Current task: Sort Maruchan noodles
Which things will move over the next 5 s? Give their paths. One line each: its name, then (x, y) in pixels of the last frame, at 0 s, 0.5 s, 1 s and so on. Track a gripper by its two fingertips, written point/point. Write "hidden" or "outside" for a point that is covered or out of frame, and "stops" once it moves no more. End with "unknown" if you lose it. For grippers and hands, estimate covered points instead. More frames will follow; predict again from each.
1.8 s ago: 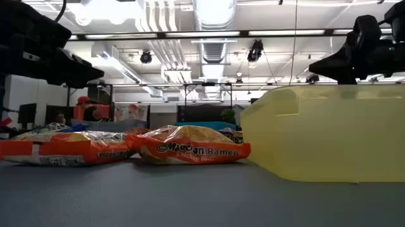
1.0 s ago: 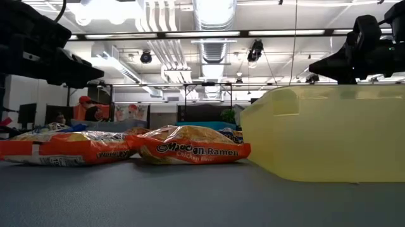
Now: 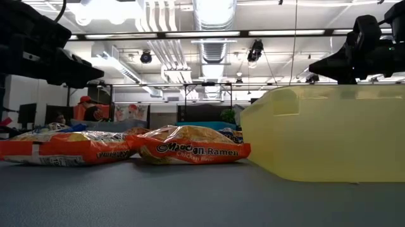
robot's left gripper: (102, 76)/(102, 76) (102, 76)/(102, 76) (102, 76)/(102, 76) (102, 76)/(102, 76) (105, 78)/(105, 78) (108, 54)/(108, 54) (99, 2)/(99, 2) (107, 6)/(107, 6) outside outside outside
robot's right gripper: (309, 79)/(309, 79) (309, 79)/(309, 79) (309, 79)/(309, 79) (309, 79)/(309, 79) (309, 79)/(309, 79) (309, 78)/(309, 79) (308, 79)/(308, 79) (304, 68)/(304, 69) (298, 41)/(298, 42) (312, 74)/(313, 74) (331, 82)/(331, 83)

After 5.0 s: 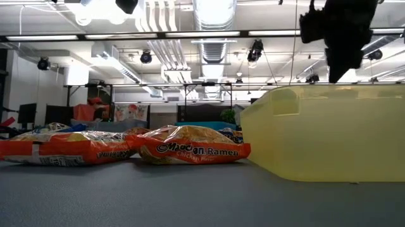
dark red ramen packet: hidden hidden hidden hidden hidden hidden hidden hidden (273, 79) (281, 75) (284, 83)
robot's right gripper: (331, 82)/(331, 83) (328, 105)/(322, 106) (322, 135)/(316, 130) (316, 129)/(316, 129) (295, 78)/(295, 78) (311, 100)/(310, 100) (322, 148)/(316, 138) (317, 143)/(317, 142) (289, 91)/(289, 91) (277, 35)/(277, 35) (284, 77)/(284, 77)

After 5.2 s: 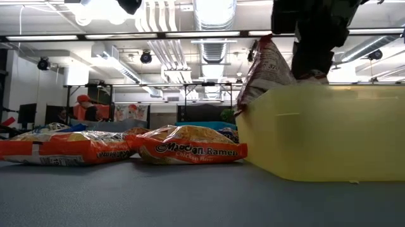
dark red ramen packet: (282, 90) (281, 99) (280, 109) (281, 120) (282, 127) hidden hidden hidden hidden hidden hidden
robot's left gripper: outside outside outside outside outside outside outside (174, 24)/(174, 24) (177, 69)/(176, 67) (183, 100)/(181, 95) (183, 110)/(179, 108)
robot's right gripper: (295, 78)/(295, 78) (281, 61)/(281, 61) (273, 75)/(273, 75) (278, 96)/(278, 96) (267, 95)/(267, 95) (269, 122)/(269, 122) (265, 99)/(265, 99) (258, 46)/(258, 46) (267, 26)/(267, 26) (285, 16)/(285, 16) (291, 20)/(291, 20)

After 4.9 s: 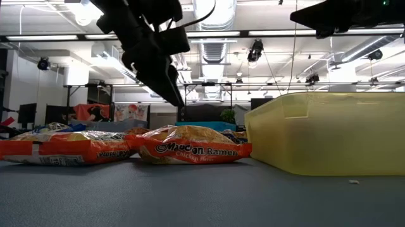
orange ramen packet: (152, 138) (152, 138) (152, 138) (164, 138) (170, 135) (178, 88) (135, 89) (110, 96) (100, 104) (98, 113) (97, 121)
robot's left gripper: (181, 107)/(176, 105) (178, 127)/(177, 125) (179, 137)/(182, 134) (182, 150)/(185, 146) (184, 139)/(184, 139) (188, 77)/(188, 77) (136, 83)/(136, 83) (114, 86)/(114, 86) (105, 97)/(105, 97) (104, 110)/(104, 110) (103, 114)/(103, 114)

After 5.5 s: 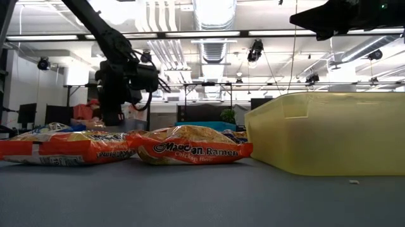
blue ramen packet: (244, 139) (244, 139) (244, 139) (244, 139) (244, 139) (246, 139) (256, 140) (261, 140) stops
robot's left gripper: (105, 112)/(105, 115) (120, 105)/(121, 107) (150, 79)/(151, 79) (197, 61)/(198, 59) (224, 78)/(225, 78) (224, 78)/(225, 77) (224, 78)/(225, 77) (235, 84)/(236, 83) (256, 113)/(256, 113) (256, 137)/(256, 137) (250, 142)/(250, 142)
robot's right gripper: (290, 20)/(290, 20) (289, 23)/(289, 23) (288, 33)/(288, 33) (280, 71)/(280, 71) (274, 101)/(274, 101) (259, 129)/(259, 129) (268, 140)/(268, 140) (298, 112)/(298, 112) (302, 111)/(303, 111) (292, 121)/(304, 128) (278, 130)/(292, 142)

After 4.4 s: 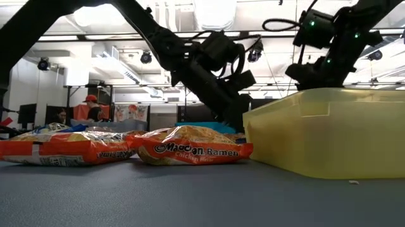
blue ramen packet: (261, 140) (263, 140) (258, 139) (262, 138) (261, 119) (250, 113) (238, 109) (225, 106) (219, 105) (218, 120) (218, 124)
robot's left gripper: (257, 135)/(257, 135) (251, 141)/(251, 141) (250, 143)/(250, 143) (251, 133)/(251, 133) (246, 73)/(246, 73) (218, 37)/(218, 37) (202, 21)/(202, 21) (188, 22)/(188, 22) (186, 27)/(186, 27) stops
robot's right gripper: (297, 120)/(307, 124) (279, 127)/(294, 139) (263, 128)/(274, 143) (268, 129)/(270, 133) (267, 111)/(270, 114) (251, 84)/(253, 86) (227, 87)/(228, 87) (227, 101)/(228, 101) (221, 101)/(222, 100) (219, 117)/(221, 116) (219, 122)/(221, 121)

